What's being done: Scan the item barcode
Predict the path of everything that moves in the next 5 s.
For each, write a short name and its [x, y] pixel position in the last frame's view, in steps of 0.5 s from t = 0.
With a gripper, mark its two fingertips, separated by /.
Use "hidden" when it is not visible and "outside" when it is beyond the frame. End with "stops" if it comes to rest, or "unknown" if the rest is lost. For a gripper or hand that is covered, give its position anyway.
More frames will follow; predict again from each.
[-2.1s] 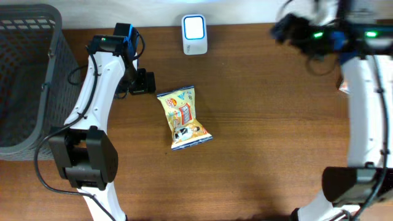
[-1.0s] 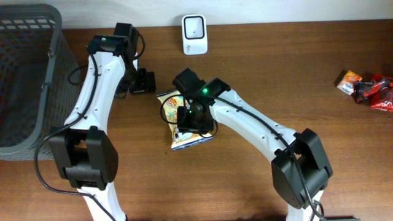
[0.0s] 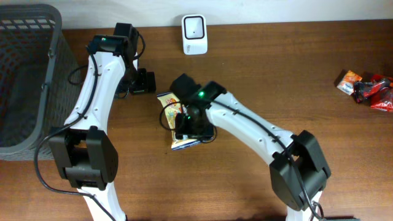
yellow snack bag: [183, 118] [184, 116] [185, 114] [200, 122] [200, 121] [193, 122] [188, 124] [195, 124] [198, 124] [199, 125] [181, 127]
robot's left gripper: [120, 97]/[150, 93] [120, 97]/[150, 93] [120, 97]/[150, 93] [120, 97]/[150, 93] [152, 100]/[171, 95] [178, 124]/[178, 124] [162, 113]/[162, 113] [148, 124]/[148, 124] [181, 116]/[181, 116] [173, 117]/[173, 117] [152, 117]/[152, 117]
robot's right gripper: [179, 138]/[195, 139] [180, 140]/[189, 141] [180, 113]/[192, 114] [219, 111]/[221, 111] [269, 81]/[294, 87] [227, 119]/[227, 119] [197, 115]/[197, 115] [222, 127]/[222, 127] [213, 112]/[213, 112] [215, 116]/[215, 116] [229, 122]/[229, 122]

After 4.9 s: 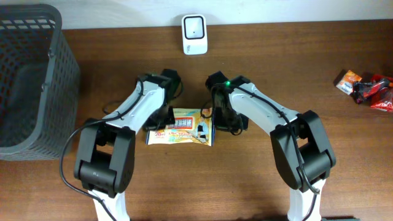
yellow snack bag: [181, 127] [181, 126] [205, 112] [207, 101] [209, 75] [208, 40] [207, 33] [305, 48] [364, 59] [360, 59] [360, 59]
small orange packet: [349, 82] [349, 82] [349, 82] [349, 82] [349, 82] [349, 82] [349, 82] [348, 82] [339, 78] [333, 76] [333, 76]
robot's left gripper: [156, 131]/[156, 131] [104, 106]/[130, 92] stops
robot's right gripper: [231, 131]/[231, 131] [179, 131]/[189, 114] [207, 114]/[207, 114] [208, 80]/[208, 80] [211, 92]/[211, 92] [208, 25]/[208, 25] [215, 35]/[215, 35] [304, 40]/[304, 40] [391, 67]/outside [359, 79]/[388, 104] [293, 168]/[321, 186]

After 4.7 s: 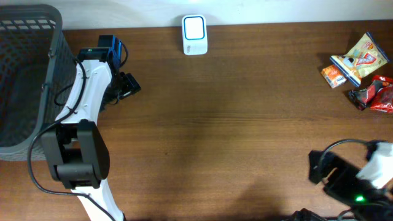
robot's left gripper: [105, 108]/[131, 94] [105, 108]/[131, 94] [105, 108]/[131, 94] [105, 108]/[131, 94] [105, 108]/[131, 94] [106, 96]/[136, 85] [99, 136]/[135, 138] [87, 144]/[120, 136] [93, 142]/[127, 138] stops
robot's right gripper: [311, 148]/[342, 165] [285, 159]/[315, 164] [276, 132]/[308, 128] [283, 132]/[316, 132] stops

